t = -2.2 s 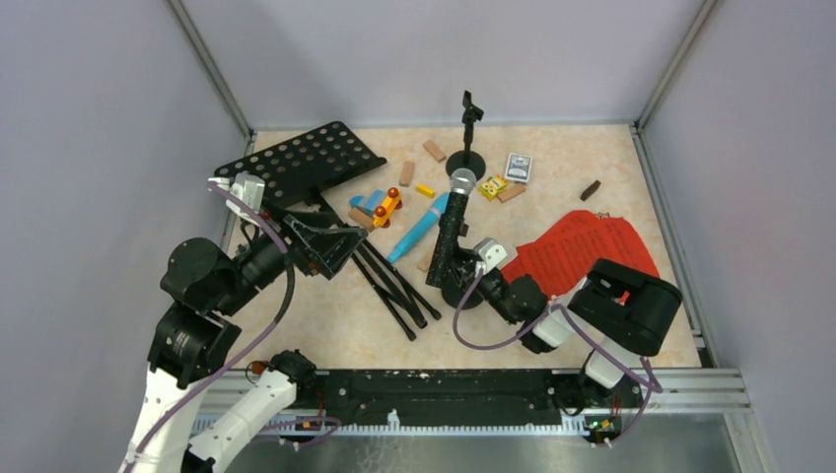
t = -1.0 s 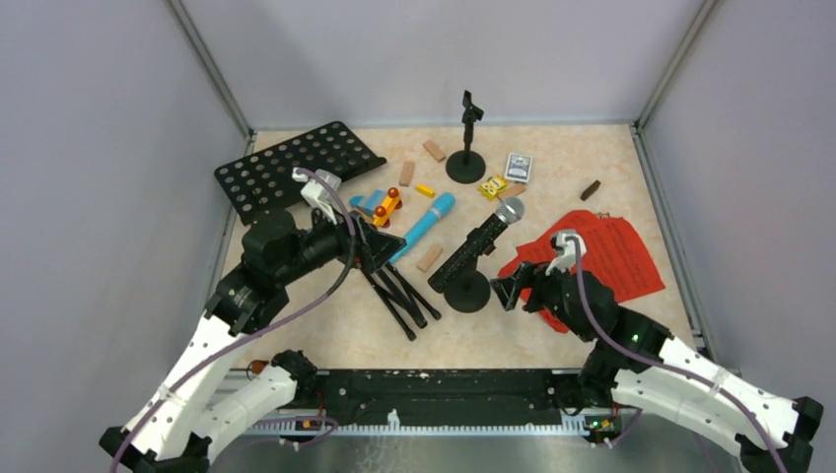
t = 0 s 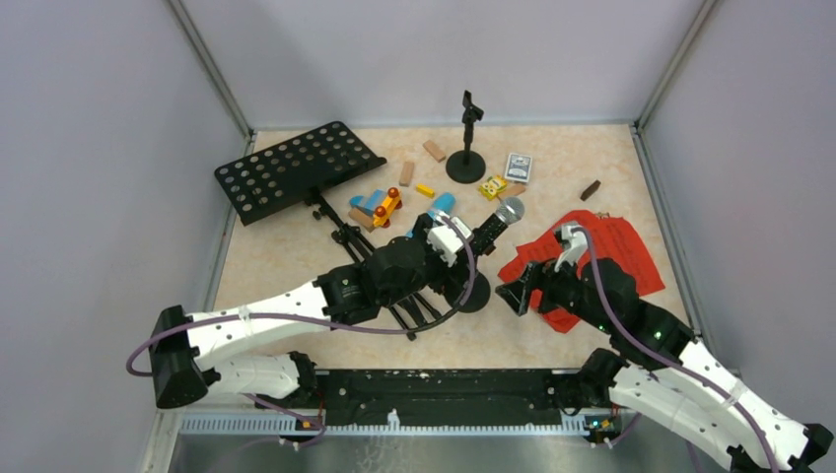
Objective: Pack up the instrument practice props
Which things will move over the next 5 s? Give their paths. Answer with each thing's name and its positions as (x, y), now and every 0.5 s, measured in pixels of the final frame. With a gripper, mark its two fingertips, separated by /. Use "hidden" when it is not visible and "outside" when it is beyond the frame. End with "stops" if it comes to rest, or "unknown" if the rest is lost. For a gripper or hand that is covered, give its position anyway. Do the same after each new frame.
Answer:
black microphone with silver head: (474, 246) (473, 244) (466, 238) (466, 238) (466, 238) (465, 239) (465, 240) (466, 240) (466, 240) (456, 233) (439, 219)
robot's left gripper: (447, 240)/(476, 272) (438, 239)/(453, 265) (435, 227)/(443, 262) (444, 234)/(450, 269) (445, 235)/(450, 269) (446, 232)/(451, 266) (447, 234)/(452, 267) (447, 236)/(451, 260) (447, 237)/(451, 261) (448, 245)/(450, 254) (433, 229)/(438, 245)
robot's right gripper: (498, 286)/(524, 277) (492, 299)/(513, 283) (486, 300)/(503, 277) (488, 273)/(508, 249) (477, 267)/(487, 233) (473, 265)/(477, 239) (473, 257)/(475, 244) (473, 257)/(475, 244) (471, 264)/(475, 237) (473, 252)/(473, 246) (475, 252)/(477, 245)

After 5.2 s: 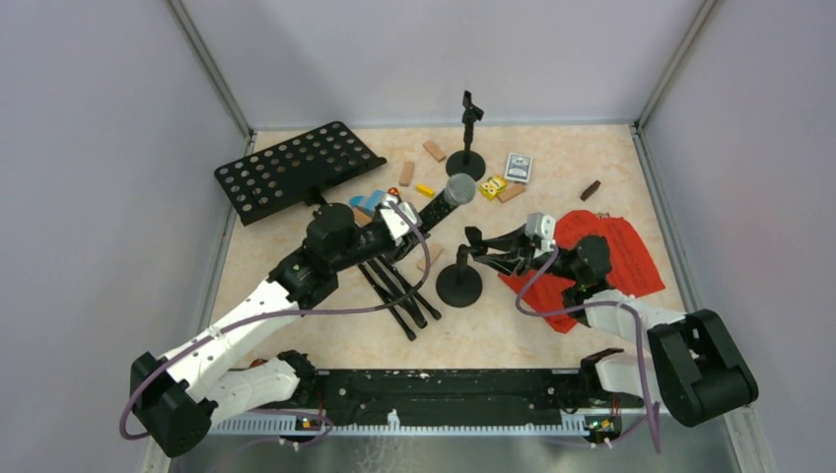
black microphone with silver head: (434, 214) (412, 204) (400, 219) (398, 226) (398, 226) (398, 225) (398, 226) (406, 227) (434, 232) (451, 237) (445, 234)
black round-base microphone stand: (462, 269) (464, 269) (464, 269) (465, 266) (480, 241) (528, 177) (559, 149) stops
robot's left gripper: (421, 217)/(430, 233) (400, 225)/(413, 234) (389, 240)/(402, 249) (387, 247)/(399, 256) (386, 247)/(399, 255) (386, 248)/(399, 256) (384, 246)/(397, 254) (386, 247)/(399, 255) (433, 235)/(441, 248) (433, 247)/(439, 258) (423, 238)/(430, 248)
robot's right gripper: (477, 251)/(479, 244) (480, 257)/(491, 229) (471, 251)/(479, 223) (464, 239)/(466, 235) (482, 209)/(485, 206) (554, 131)/(558, 131) (573, 114)/(577, 114) (560, 115)/(592, 120) (540, 183)/(571, 190) (542, 222)/(575, 219) (540, 245)/(573, 241)

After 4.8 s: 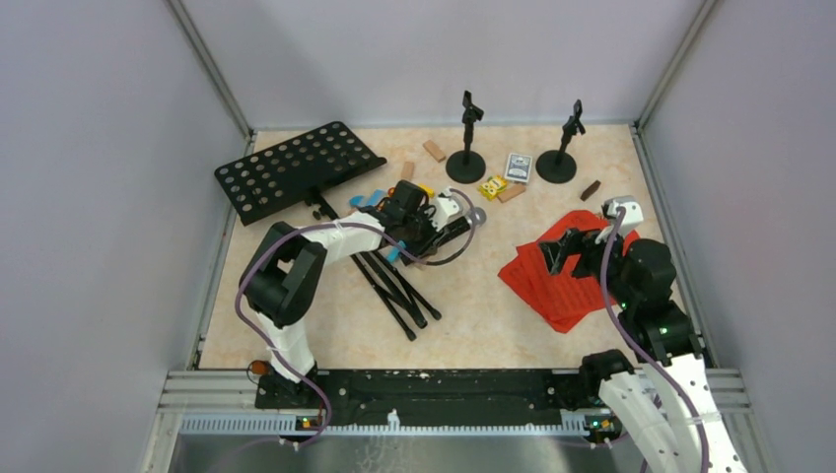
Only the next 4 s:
light wooden block: (426, 257) (423, 256) (440, 269) stops
robot's left gripper: (427, 240)/(434, 251) (423, 239)/(430, 248) (441, 255)/(447, 264) (435, 239)/(442, 248) (420, 237)/(429, 245) (416, 236)/(429, 247) (382, 197)/(416, 215) (314, 235)/(355, 238) (317, 246)/(357, 248)
robot's right gripper: (541, 240)/(575, 236) (538, 252)/(570, 248) (538, 254)/(571, 249) (540, 254)/(573, 250) (541, 253)/(574, 250) (541, 253)/(575, 250) (554, 252)/(589, 258) (566, 237)/(603, 243) (577, 244)/(615, 251)

